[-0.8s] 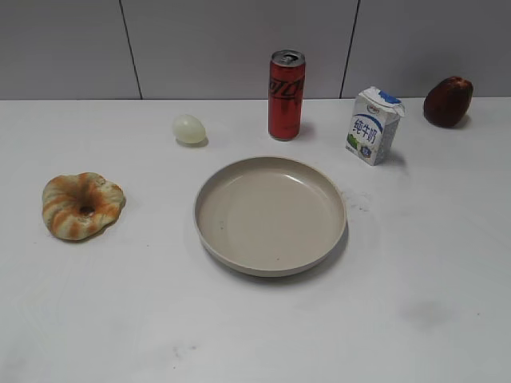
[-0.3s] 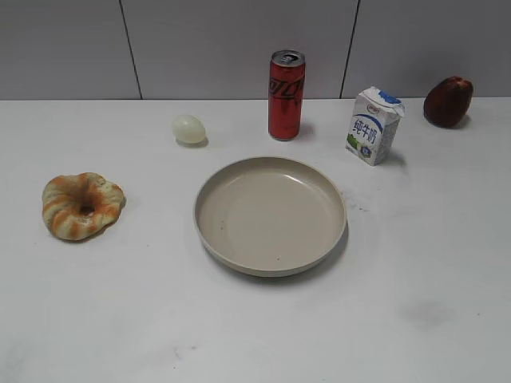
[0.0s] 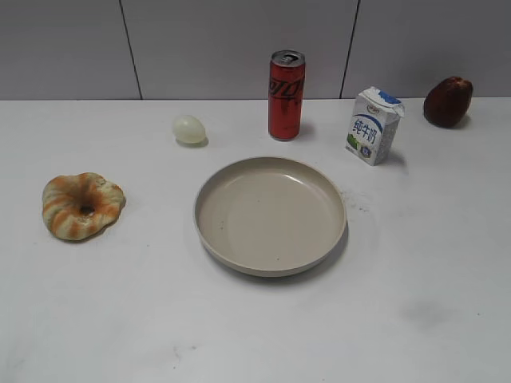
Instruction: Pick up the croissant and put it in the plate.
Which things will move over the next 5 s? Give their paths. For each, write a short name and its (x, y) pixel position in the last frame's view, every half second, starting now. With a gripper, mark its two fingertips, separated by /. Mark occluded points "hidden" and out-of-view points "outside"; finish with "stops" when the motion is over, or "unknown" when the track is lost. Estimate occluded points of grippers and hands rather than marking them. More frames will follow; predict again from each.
orange-striped ring croissant: (82, 206) (82, 206) (82, 206) (82, 206) (82, 206) (82, 206) (82, 206) (84, 206) (90, 194) (231, 169) (280, 201)
black robot gripper: outside outside outside outside outside outside (79, 206)/(32, 197) (82, 212)/(44, 207) (89, 197)/(63, 192) (234, 176)/(208, 172) (282, 209)/(258, 204)

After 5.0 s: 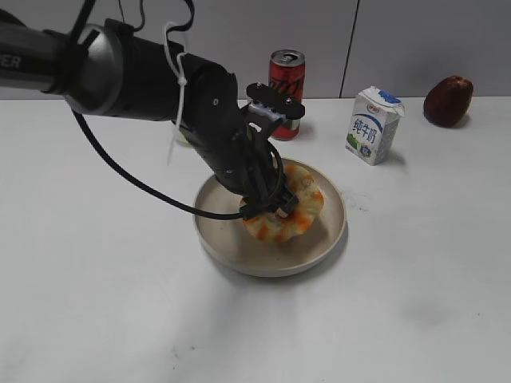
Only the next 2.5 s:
orange-striped ring croissant: (283, 204) (287, 211) (291, 217) stops
black robot gripper: (285, 212)/(261, 207) (202, 191)/(167, 184) (119, 169)/(73, 160) outside outside outside

